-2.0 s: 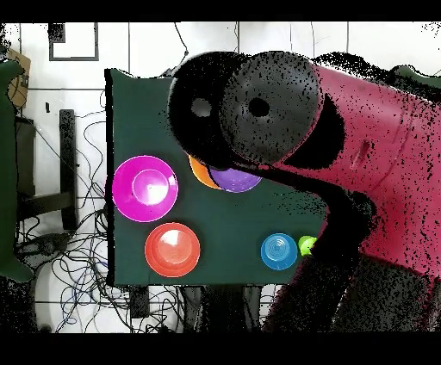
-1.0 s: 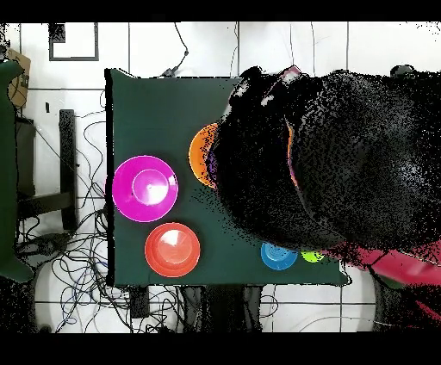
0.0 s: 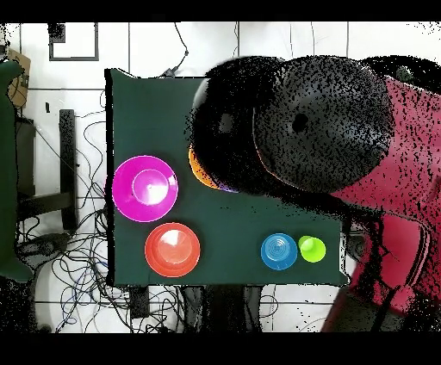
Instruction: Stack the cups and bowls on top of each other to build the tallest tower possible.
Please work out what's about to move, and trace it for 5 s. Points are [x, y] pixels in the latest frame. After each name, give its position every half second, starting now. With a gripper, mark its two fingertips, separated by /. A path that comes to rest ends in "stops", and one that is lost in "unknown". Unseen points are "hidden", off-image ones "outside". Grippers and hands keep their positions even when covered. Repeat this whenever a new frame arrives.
gripper: [270, 93]/[290, 111] [262, 96]/[283, 113] [257, 109]/[277, 124] [254, 119]/[272, 134] [255, 115]/[273, 129] [254, 115]/[271, 129] [249, 120]/[266, 133] [190, 132]/[207, 144] [143, 137]/[160, 152] [131, 145]/[147, 161] [109, 168]/[126, 185]

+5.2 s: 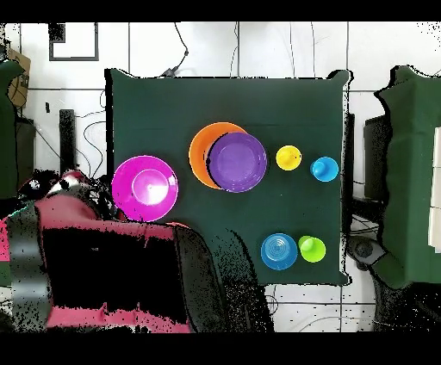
gripper: [95, 185]/[113, 202] [80, 226]/[100, 244] [80, 272]/[101, 289] [129, 284]/[147, 303] [210, 278]/[223, 300] [268, 259]/[283, 280] [286, 214]/[303, 235] [290, 174]/[311, 194] [302, 145]/[328, 163] [426, 177]/outside outside

